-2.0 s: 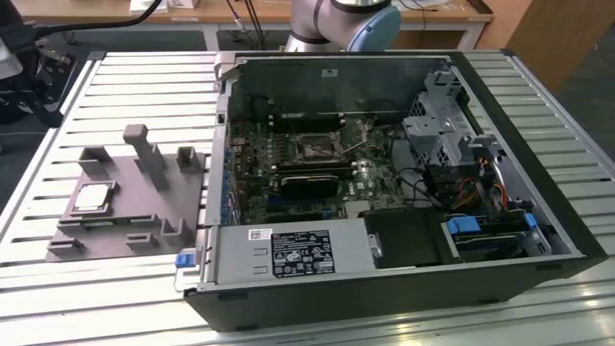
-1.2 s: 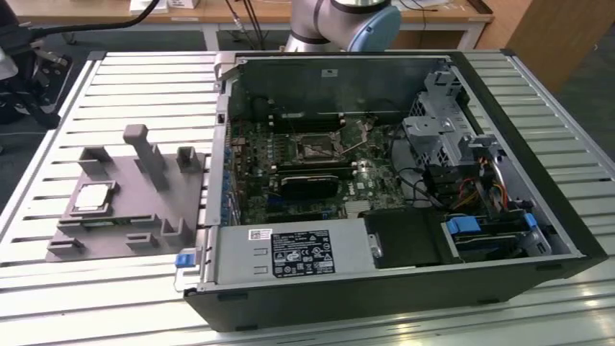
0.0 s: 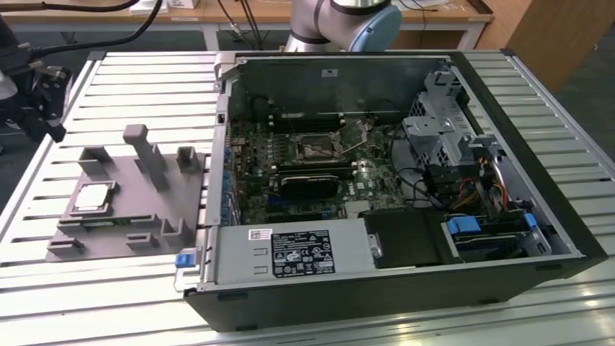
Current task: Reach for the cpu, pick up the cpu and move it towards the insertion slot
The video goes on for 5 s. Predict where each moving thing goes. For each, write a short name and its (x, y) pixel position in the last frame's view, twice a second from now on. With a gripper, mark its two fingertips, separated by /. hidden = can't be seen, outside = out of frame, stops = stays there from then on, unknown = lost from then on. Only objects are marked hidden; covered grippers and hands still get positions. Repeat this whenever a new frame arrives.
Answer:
gripper: (63, 141)/(48, 141) (71, 145)/(41, 146) (80, 147)/(34, 149) (85, 151)/(34, 153) (86, 155)/(36, 156) (89, 158)/(33, 159) (91, 161)/(34, 162) (93, 165)/(37, 166) (96, 169)/(41, 170) (99, 173)/(44, 173) (101, 176)/(48, 177)

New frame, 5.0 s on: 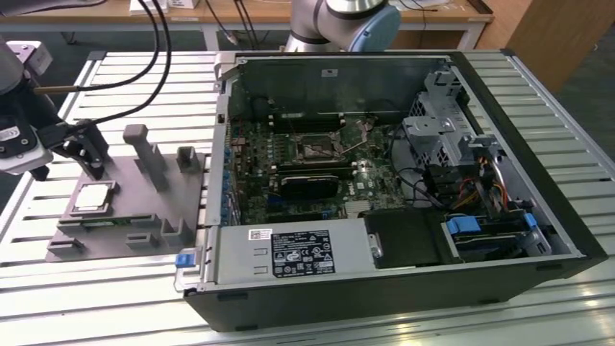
gripper: (101, 176)/(48, 177) (102, 177)/(49, 178) (104, 179)/(52, 181) (106, 182)/(55, 184) (109, 185)/(58, 187) (111, 188)/(61, 190) (113, 190)/(63, 192) (115, 192)/(66, 194) (116, 192)/(68, 194) stops

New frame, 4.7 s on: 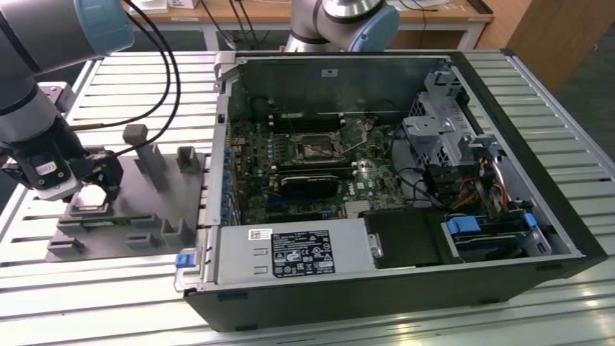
square silver cpu: (91, 197) (91, 197) (91, 197) (91, 197) (90, 195) (89, 194) (87, 192) (86, 191) (84, 189) stops
gripper: (116, 194)/(69, 196) (114, 195)/(72, 197) (112, 196)/(76, 197) (110, 196)/(79, 197) (109, 196)/(80, 197) (109, 196)/(79, 197) (107, 193)/(77, 194) (105, 191)/(75, 192) (103, 189)/(73, 190) stops

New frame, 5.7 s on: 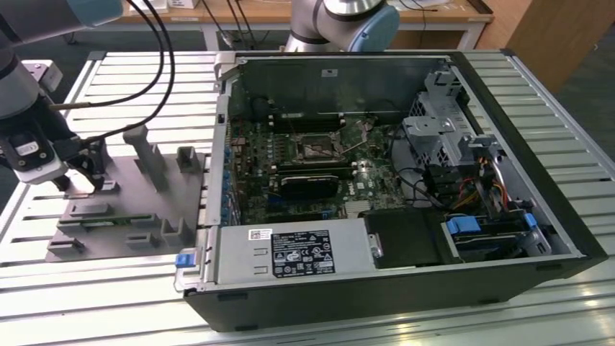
square silver cpu: (79, 184) (78, 183) (78, 182) (77, 181) (76, 180) (75, 179) (72, 176) (70, 173) (67, 170) (64, 167) (62, 164)
gripper: (100, 185)/(69, 186) (100, 184)/(69, 186) (99, 184)/(68, 185) (99, 183)/(67, 184) (98, 182)/(66, 183) (97, 180)/(65, 181) (95, 177)/(62, 178) (92, 174)/(60, 175) (90, 171)/(57, 172) (88, 168)/(55, 169) (86, 166)/(52, 167)

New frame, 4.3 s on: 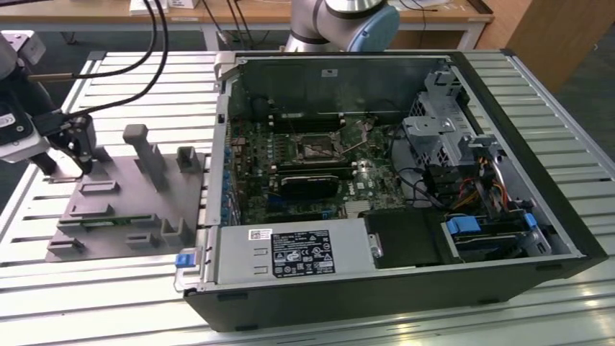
square silver cpu: (65, 168) (63, 165) (61, 163) (60, 161) (58, 159) (57, 158) (56, 156) (54, 154) (52, 152) (48, 148) (43, 142)
gripper: (89, 170)/(56, 171) (87, 167)/(53, 168) (85, 164)/(51, 165) (83, 162)/(49, 163) (82, 161)/(47, 161) (81, 159)/(46, 160) (80, 158)/(45, 159) (79, 157)/(44, 158) (77, 155)/(42, 156) (73, 149)/(36, 149) (69, 143)/(31, 144)

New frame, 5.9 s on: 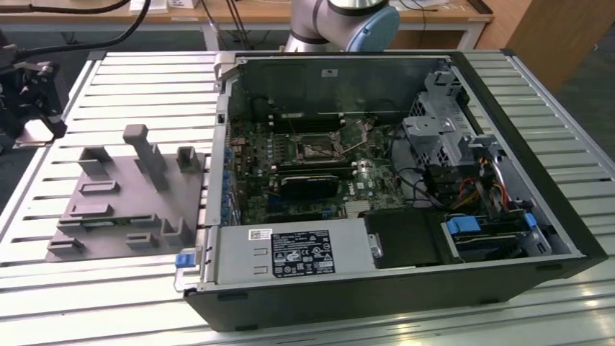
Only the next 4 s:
square silver cpu: (35, 133) (30, 128) (26, 123) (19, 117) (14, 110) (9, 104) (8, 100) (7, 96) (6, 93)
gripper: (63, 136)/(24, 136) (60, 132)/(21, 132) (56, 127)/(16, 128) (52, 122)/(11, 122) (47, 116)/(5, 116) (42, 109)/outside (37, 103)/outside (36, 99)/outside (48, 99)/(4, 99)

